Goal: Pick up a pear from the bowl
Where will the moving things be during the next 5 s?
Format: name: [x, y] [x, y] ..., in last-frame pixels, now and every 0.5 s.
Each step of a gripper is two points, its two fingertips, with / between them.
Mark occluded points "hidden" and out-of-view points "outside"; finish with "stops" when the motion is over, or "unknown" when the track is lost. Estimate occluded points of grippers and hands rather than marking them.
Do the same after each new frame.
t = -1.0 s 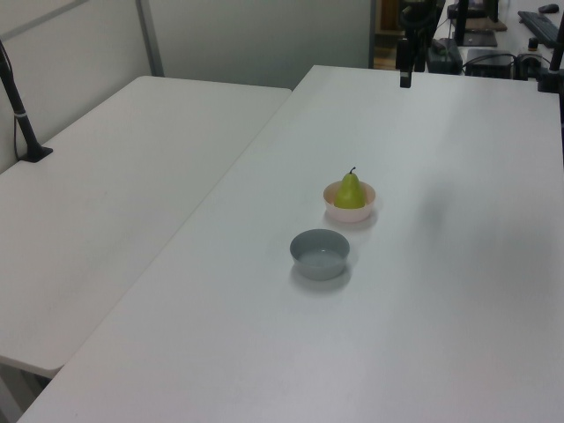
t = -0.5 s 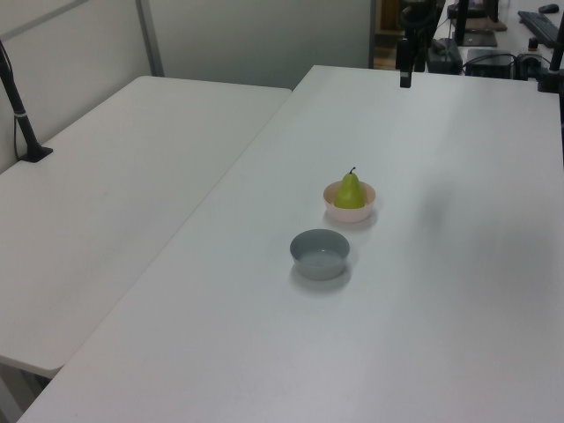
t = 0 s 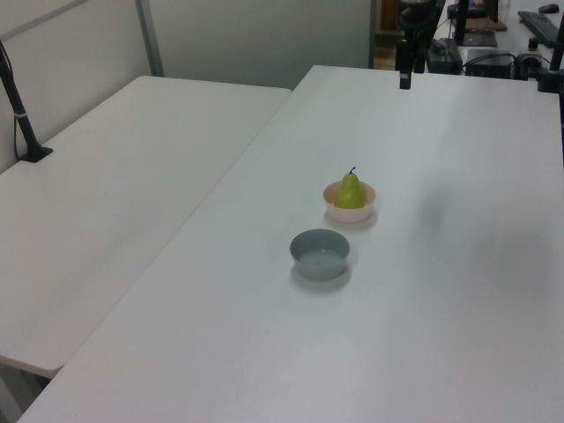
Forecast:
green pear: [350, 195] [350, 195] [350, 195] [350, 195] [348, 194] [348, 193] [348, 192] [343, 176] [347, 147] [366, 119] [377, 123]
black robot gripper: [405, 88]/[419, 72] [385, 123]/[396, 103] [361, 153]/[370, 132] [350, 186]/[358, 163] [346, 208]/[353, 187] [345, 208]/[350, 192] [344, 205]/[350, 191] [341, 186]/[347, 173] [345, 153]/[352, 142] [362, 124]/[370, 115] [374, 129]/[382, 120]

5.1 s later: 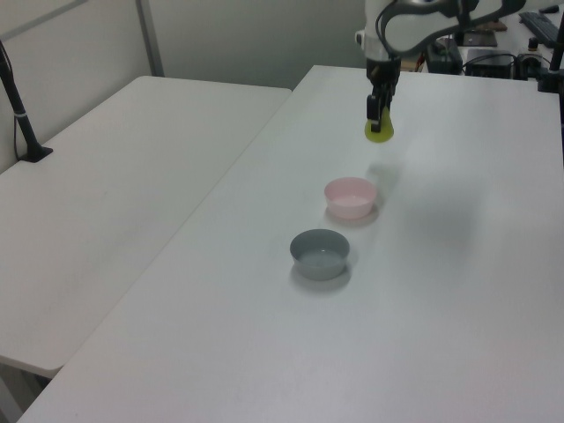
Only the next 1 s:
green pear: [379, 125] [379, 152] [379, 152]
black robot gripper: [375, 131]/[383, 122] [375, 158]/[382, 147] [370, 142]/[381, 125]

